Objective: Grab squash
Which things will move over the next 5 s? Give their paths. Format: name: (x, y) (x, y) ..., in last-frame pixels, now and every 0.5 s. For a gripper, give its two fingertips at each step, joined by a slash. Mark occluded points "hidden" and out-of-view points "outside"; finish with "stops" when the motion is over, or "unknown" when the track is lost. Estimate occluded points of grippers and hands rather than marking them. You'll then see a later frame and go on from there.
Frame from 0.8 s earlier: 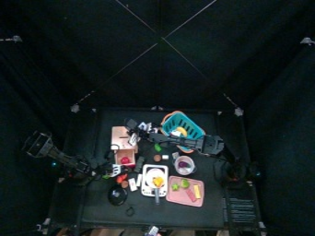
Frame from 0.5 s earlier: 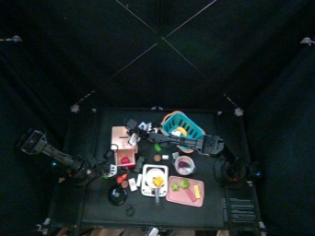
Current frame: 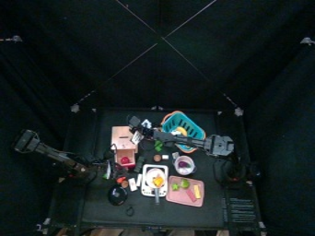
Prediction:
robot's left gripper: (127, 168)/(128, 174) (126, 172)/(125, 182) (124, 161)/(122, 171) (124, 152)/(123, 163) stops
robot's right gripper: (128, 133)/(128, 132) (135, 157)/(136, 156) (150, 180)/(150, 179) (155, 189)/(157, 178) (155, 186)/(157, 175) (155, 186)/(158, 175) (154, 186)/(157, 175) (153, 184)/(156, 176) (153, 183)/(155, 175) stops

